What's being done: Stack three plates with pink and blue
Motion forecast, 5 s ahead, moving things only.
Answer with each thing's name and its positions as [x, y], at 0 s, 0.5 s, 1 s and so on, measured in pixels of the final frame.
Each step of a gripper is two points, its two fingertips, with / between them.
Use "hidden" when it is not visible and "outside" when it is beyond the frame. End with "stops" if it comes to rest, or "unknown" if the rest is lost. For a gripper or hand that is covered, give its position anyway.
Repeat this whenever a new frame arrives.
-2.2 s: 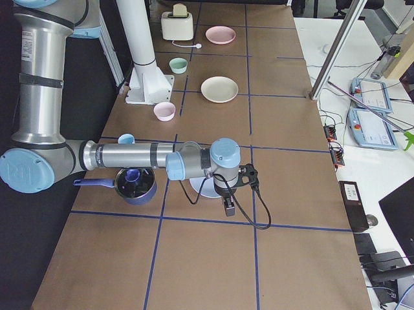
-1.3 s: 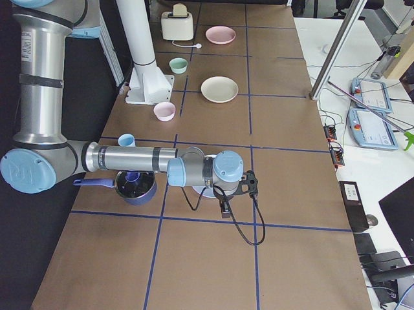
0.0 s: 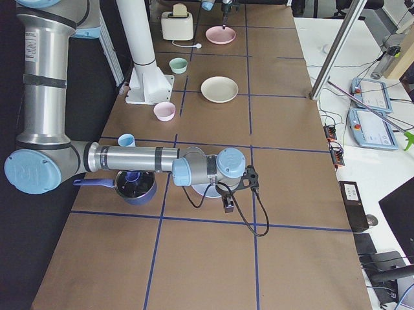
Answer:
pink plate: [221, 35] [223, 45] [225, 55] [226, 66] [221, 79] [218, 85] stops
blue plate: [212, 181] [212, 181] [212, 181] [212, 181] [212, 181] [212, 179] [213, 176] [213, 173] [217, 159] [221, 140] [223, 104]
robot's left gripper: [224, 27]/[224, 31] [223, 32]/[222, 33] [231, 40]/[231, 40] [227, 63]/[227, 63] [220, 75]/[220, 76] [224, 71]/[221, 72] [227, 62]/[225, 63] [227, 61]/[225, 62] [227, 61]/[225, 62] [227, 59]/[225, 60] [229, 57]/[227, 58]
robot's right gripper: [221, 185]/[226, 207] [221, 185]/[226, 207] [221, 182]/[225, 203] [221, 181]/[226, 202] [221, 180]/[226, 201] [220, 178]/[225, 199] [222, 178]/[223, 198] [219, 186]/[218, 203] [213, 193]/[213, 198] [219, 157]/[219, 158] [225, 104]/[225, 105]

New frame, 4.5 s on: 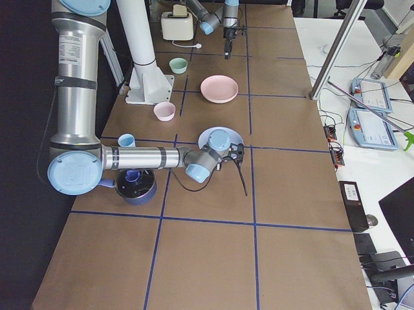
blue plate: [221, 143] [223, 106] [223, 83] [221, 85] stops
robot's left gripper: [227, 60]/[225, 60] [229, 57]/[227, 58] [230, 56]/[228, 57] [232, 54]/[230, 55] [239, 32]/[237, 34] [238, 7]/[234, 11] outside stops
robot's right gripper: [219, 161]/[219, 162] [225, 106]/[225, 107] [219, 95]/[219, 96] [222, 94]/[220, 102] [234, 124]/[233, 141] [239, 179]/[242, 200] [239, 200]/[243, 223] [238, 205]/[240, 228] [235, 206]/[236, 230] [231, 190]/[231, 213] [227, 187]/[228, 209]

